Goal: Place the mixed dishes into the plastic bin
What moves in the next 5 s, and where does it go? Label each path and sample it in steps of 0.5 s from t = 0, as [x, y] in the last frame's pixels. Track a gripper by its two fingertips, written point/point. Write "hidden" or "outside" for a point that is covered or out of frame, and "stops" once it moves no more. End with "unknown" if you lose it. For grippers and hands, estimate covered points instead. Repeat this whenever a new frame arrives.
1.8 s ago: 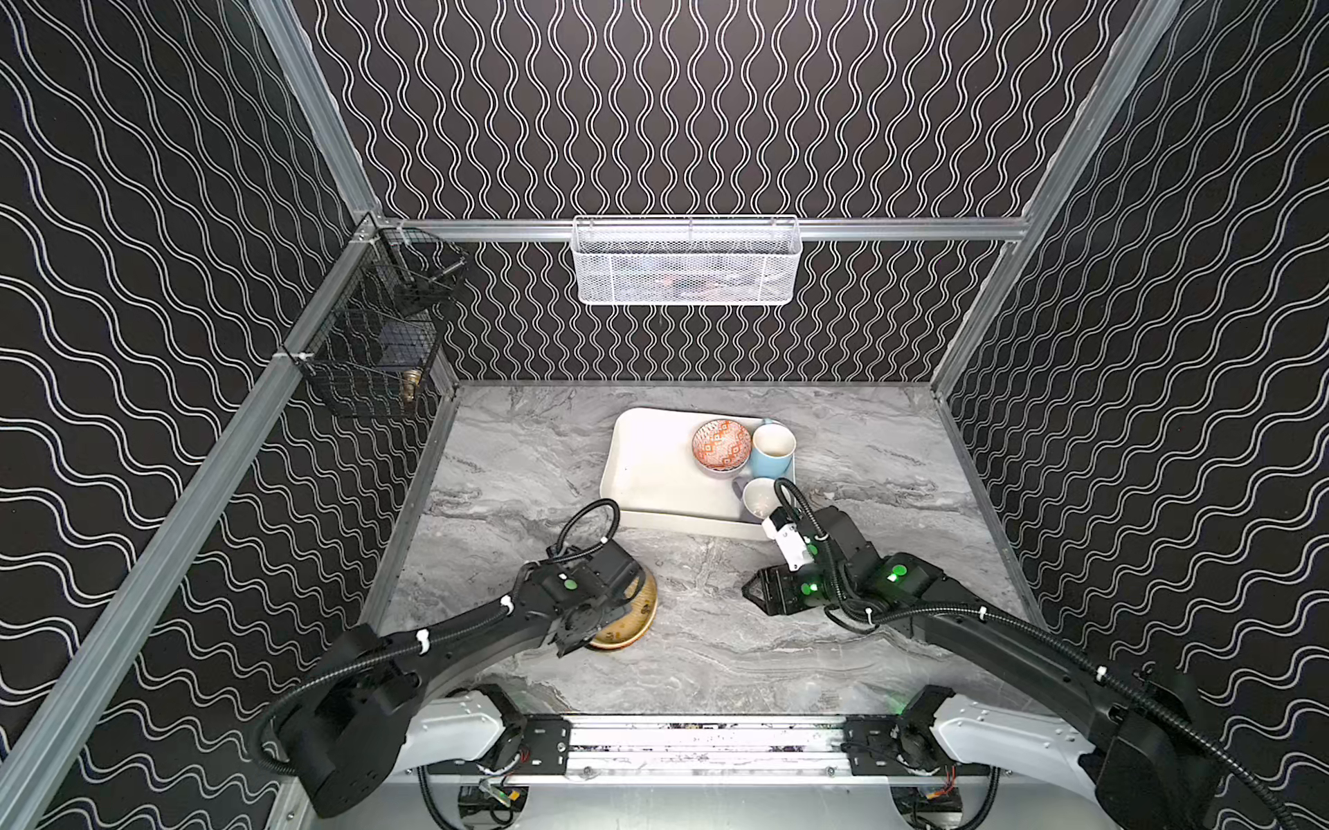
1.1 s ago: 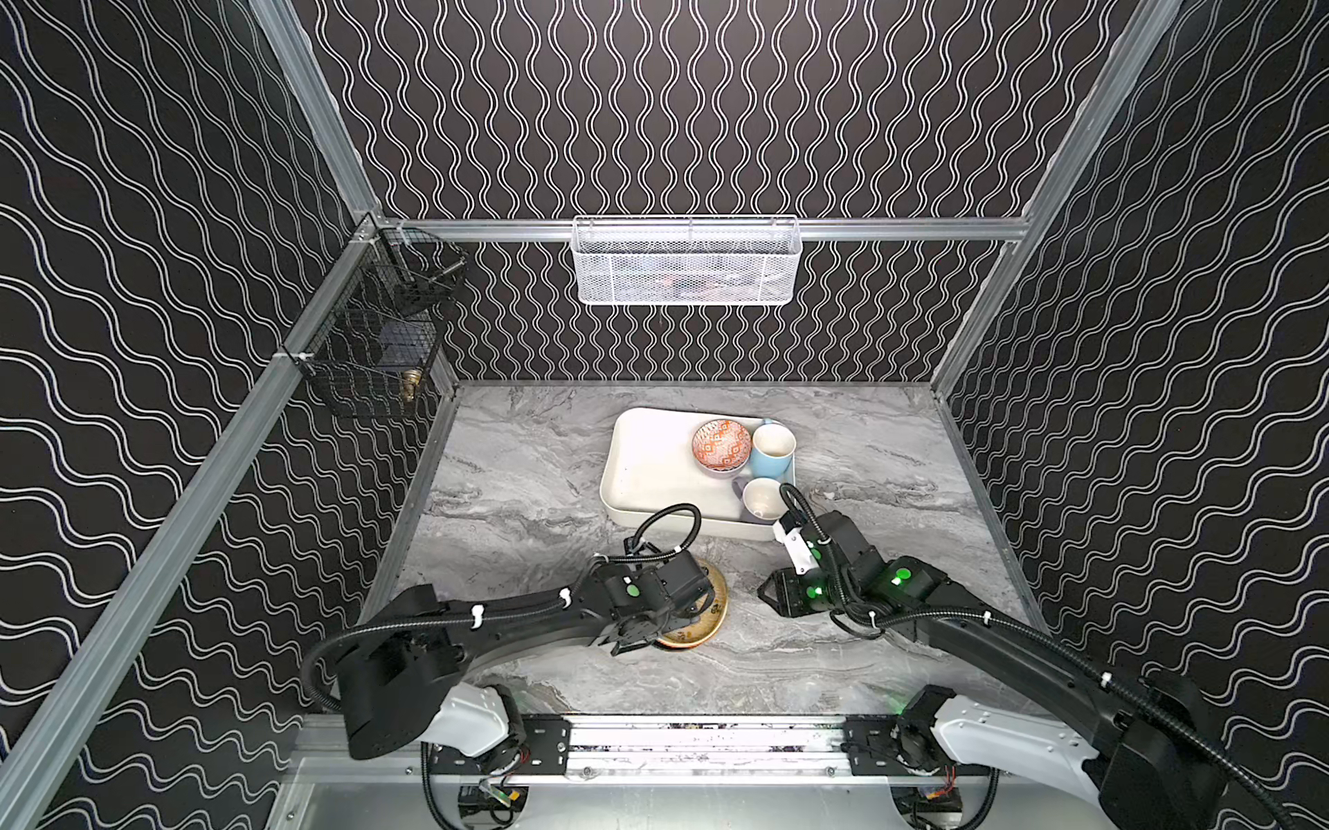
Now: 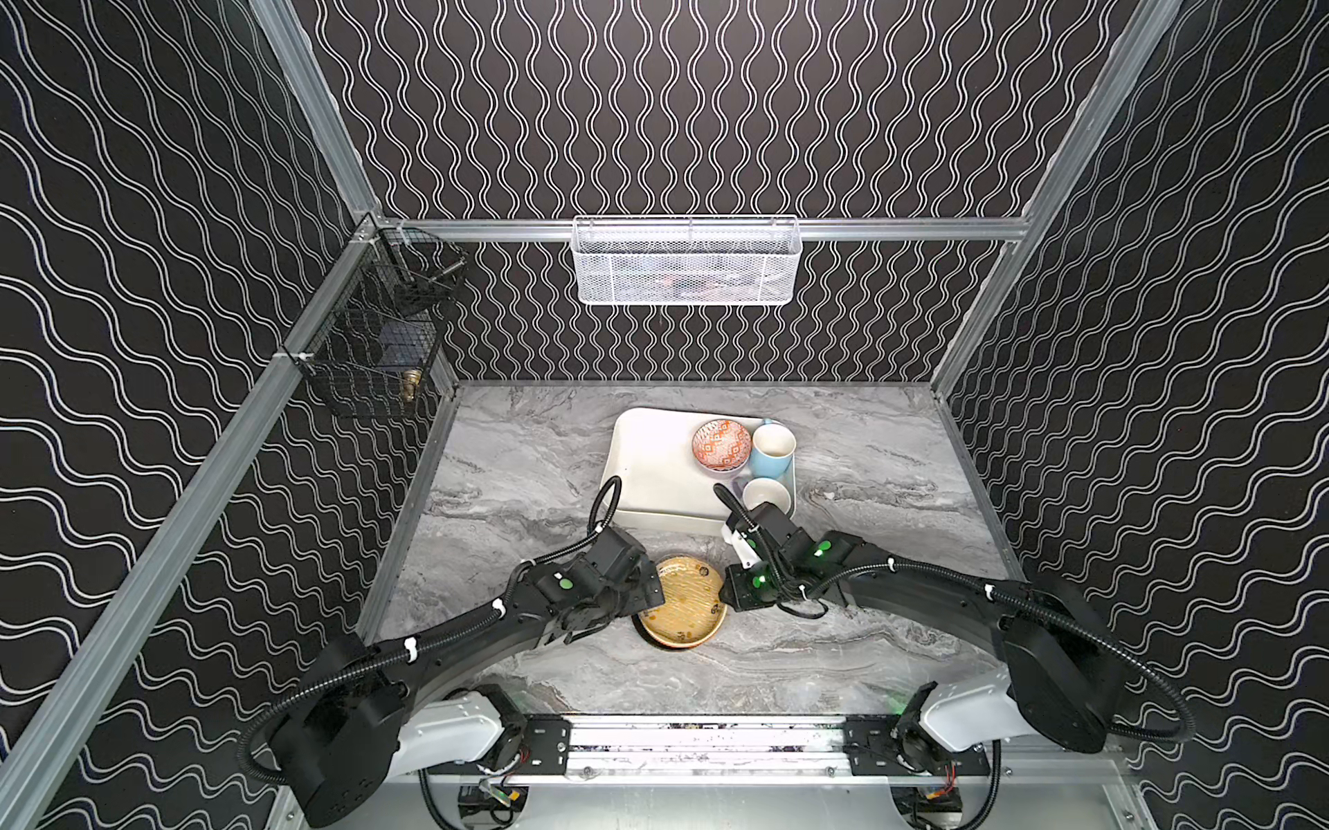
translucent amber glass plate: [681, 602] [677, 604] [677, 604] [677, 601] [677, 587] [675, 557] [648, 483] [657, 482] stops
robot's left gripper: [611, 603]/[660, 586] [614, 597]/[660, 583] [620, 604]/[652, 594] [630, 605]/[641, 601] [632, 597]/[634, 596] [633, 565]/[635, 564] [609, 491]/[611, 490] [622, 489]/[623, 488] [630, 488]/[632, 487] [622, 491]/[646, 478] [602, 530]/[631, 516]
robot's right gripper: [720, 594]/[727, 592] [712, 598]/[715, 597] [710, 598]/[715, 597] [708, 599]/[729, 593] [707, 594]/[742, 584] [719, 586]/[756, 575] [751, 553]/[790, 546] [768, 543]/[806, 538] [772, 538]/[811, 534] [773, 539]/[810, 536] [761, 564]/[777, 561]

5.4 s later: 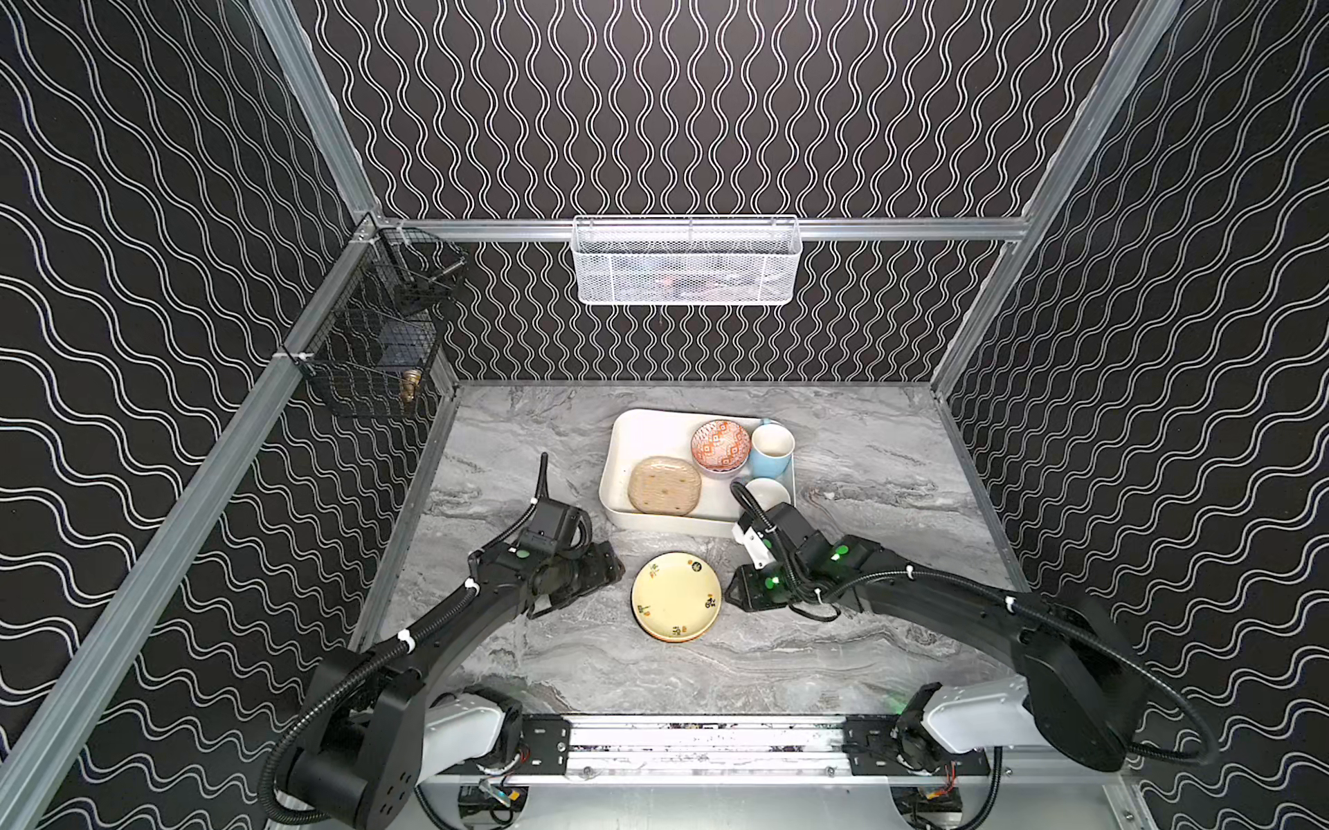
pale yellow floral plate: [677, 596] [677, 596] [669, 596] [662, 596] [666, 589] [665, 554] [656, 498] [659, 482] stops
robot's left gripper: [589, 587]/[624, 569] [592, 601]/[625, 584] [597, 594]/[629, 578] [612, 594]/[636, 582] [632, 588]/[633, 587] [627, 558]/[629, 557] [624, 486]/[627, 485] [630, 480]/[632, 479] [631, 483]/[646, 475] [624, 488]/[648, 476] [627, 495]/[643, 488]
robot's right gripper: [725, 594]/[737, 591] [714, 595]/[721, 593] [711, 594]/[713, 593] [704, 594]/[707, 594] [701, 593]/[708, 592] [705, 583]/[718, 579] [722, 572]/[741, 567] [742, 554]/[763, 550] [749, 549]/[772, 546] stops

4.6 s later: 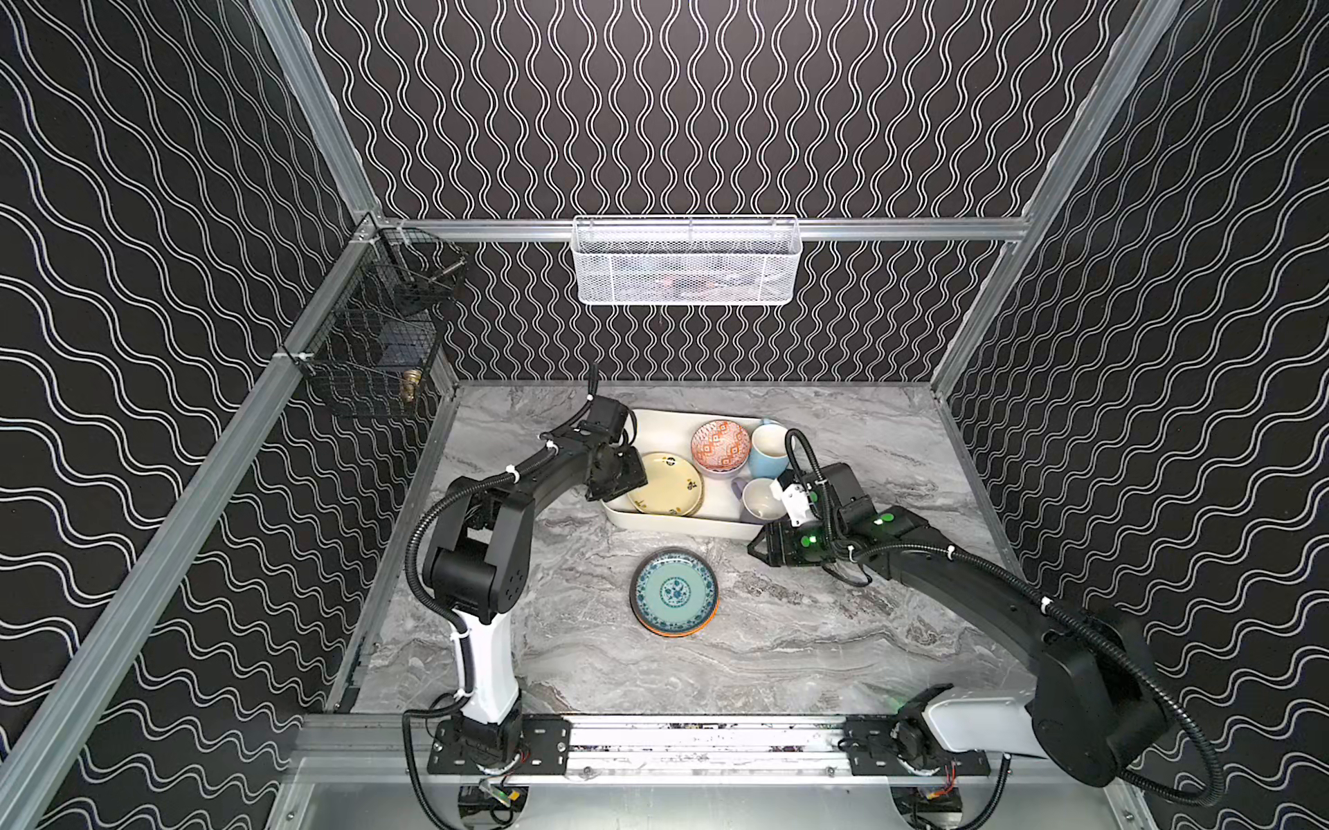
teal patterned plate: [675, 591] [675, 591] [675, 591] [674, 591] [670, 591] [664, 591] [663, 590] [665, 580] [663, 551] [654, 509] [660, 488]
robot's left gripper: [625, 489]/[644, 480] [626, 492]/[645, 483] [618, 531]/[648, 520] [595, 597]/[624, 586] [598, 597]/[627, 587] [601, 598]/[629, 588] [620, 594]/[634, 589] [620, 586]/[622, 586] [624, 549]/[626, 548] [617, 500]/[619, 499] [621, 483]/[623, 483]
robot's right gripper: [750, 547]/[772, 544] [750, 547]/[773, 544] [741, 575]/[753, 572] [714, 599]/[723, 597] [704, 593]/[712, 591] [700, 596]/[707, 594] [694, 597]/[701, 595] [697, 596]/[711, 592] [703, 591]/[720, 584] [722, 572]/[745, 563] [752, 543]/[777, 538]

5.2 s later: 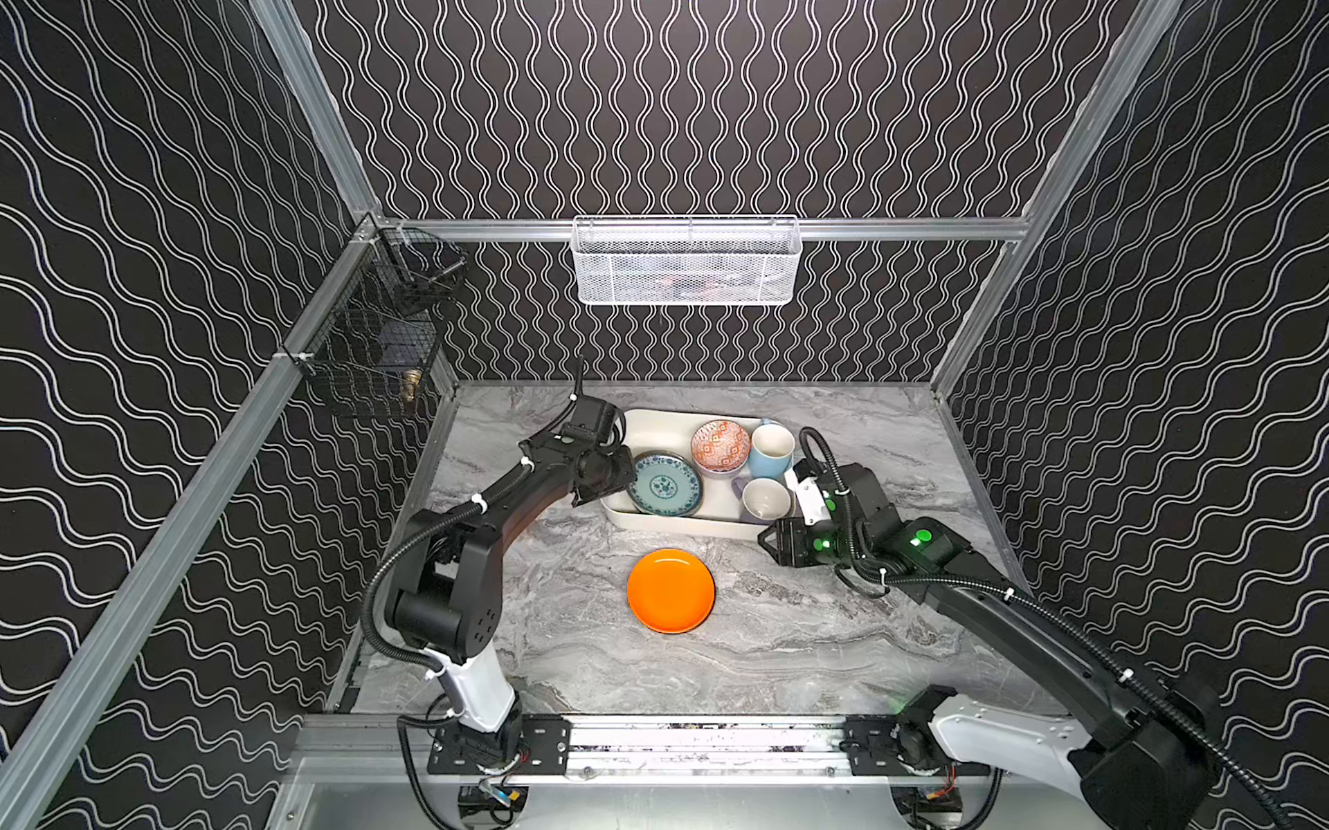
orange plate: [671, 591] [671, 591] [671, 591] [671, 591] [671, 591] [671, 591] [670, 591] [666, 591] [662, 591] [662, 587] [656, 533]
robot's left gripper: [625, 480]/[627, 479] [623, 485]/[625, 484] [629, 481]/[635, 478] [622, 480]/[640, 471] [609, 546]/[628, 538] [610, 589]/[630, 581] [608, 589]/[634, 580] [610, 590]/[635, 581] [613, 600]/[635, 592] [626, 589]/[628, 589] [622, 545]/[625, 544]
robot's right gripper: [758, 539]/[783, 534] [761, 537]/[785, 533] [766, 538]/[790, 534] [765, 539]/[789, 535] [748, 562]/[763, 558] [711, 590]/[720, 587] [703, 590]/[712, 587] [699, 587]/[708, 584] [692, 590]/[701, 587] [686, 592]/[704, 586] [695, 584]/[719, 574]

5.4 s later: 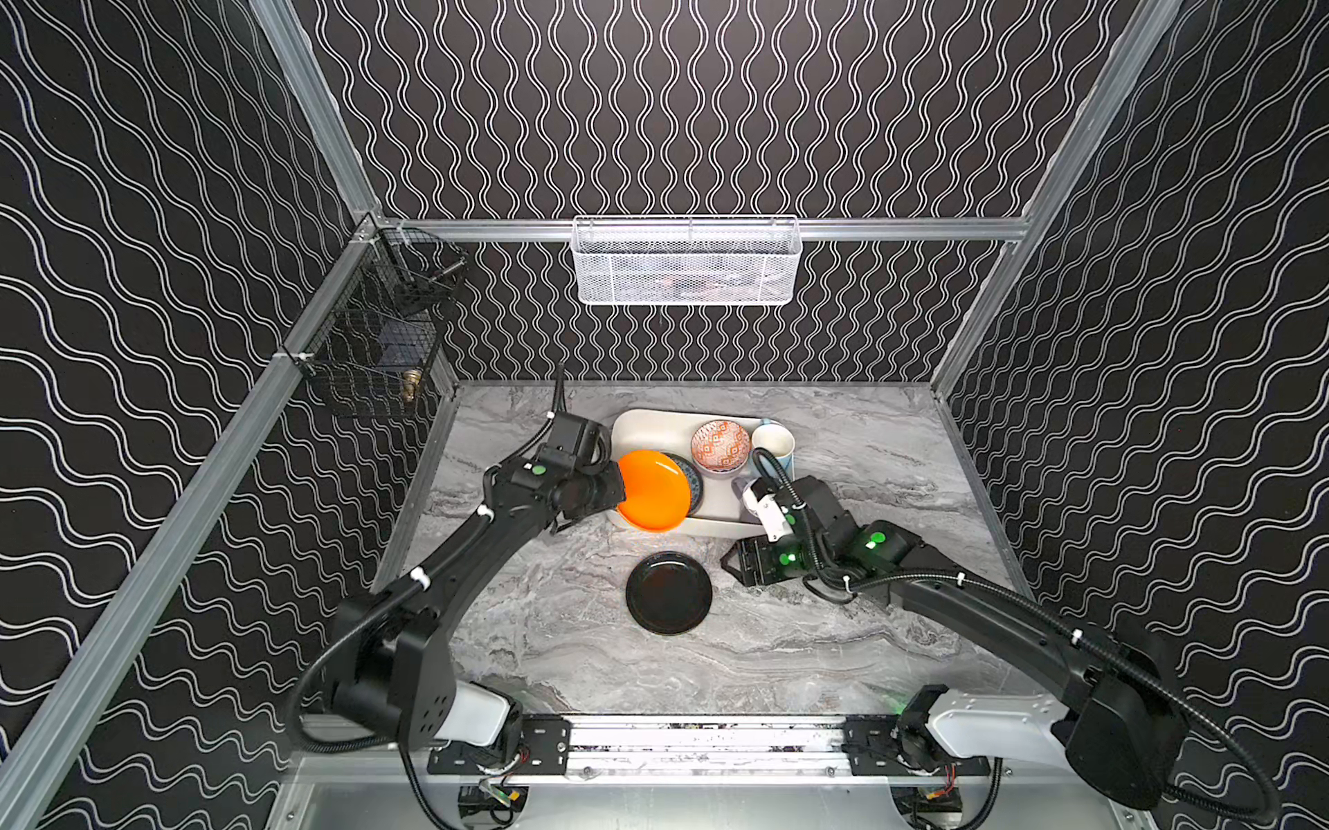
robot's left gripper: [615, 493]/[618, 492] [622, 484]/[624, 483] [625, 481]/[644, 472] [627, 482]/[635, 478] [626, 483]/[636, 478] [606, 525]/[629, 514] [591, 596]/[616, 584] [601, 601]/[624, 590] [609, 599]/[631, 588] [627, 594]/[627, 593] [620, 582]/[622, 581]
robot's right gripper: [722, 563]/[753, 553] [749, 539]/[780, 532] [753, 539]/[784, 533] [753, 541]/[784, 535] [753, 541]/[784, 535] [746, 560]/[774, 553] [713, 608]/[730, 602] [704, 601]/[715, 597] [692, 603]/[703, 600] [683, 609]/[711, 597] [693, 591]/[729, 576]

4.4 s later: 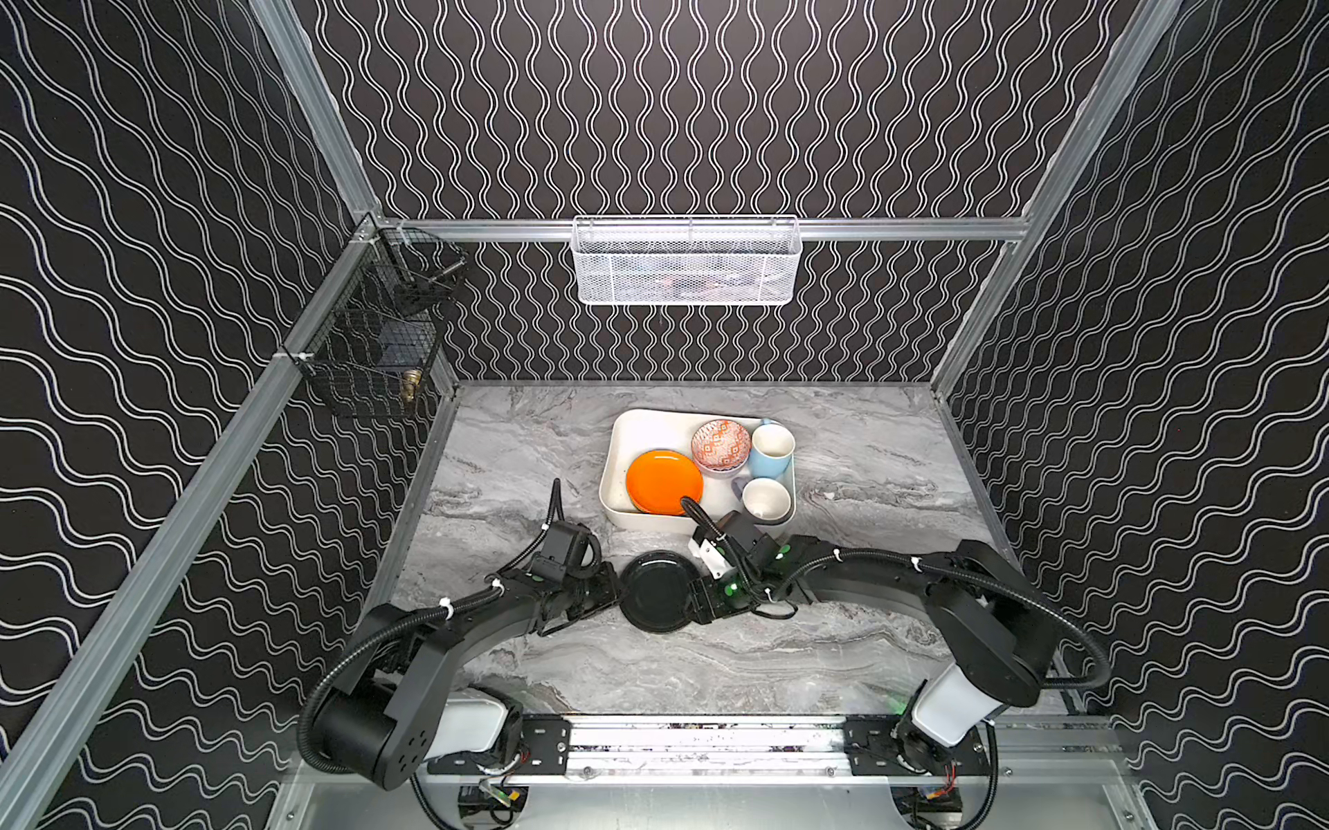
black plate: [658, 591] [658, 587] [667, 498] [665, 490] [664, 482] stops
robot's left gripper: [621, 596]/[627, 593] [621, 593]/[623, 591] [627, 500]/[630, 499] [626, 471]/[629, 470] [625, 478]/[628, 477] [626, 474]/[643, 467] [621, 475]/[637, 469] [624, 482]/[631, 480] [628, 482]/[633, 480] [614, 483]/[641, 473] [596, 531]/[630, 527]
robot's right gripper: [683, 611]/[710, 600] [691, 594]/[724, 579] [711, 584]/[750, 566] [747, 555]/[793, 542] [753, 552]/[798, 543] [754, 546]/[799, 538] [755, 544]/[798, 537] [757, 547]/[800, 539] [757, 547]/[801, 539] [760, 547]/[803, 539] [772, 555]/[818, 550]

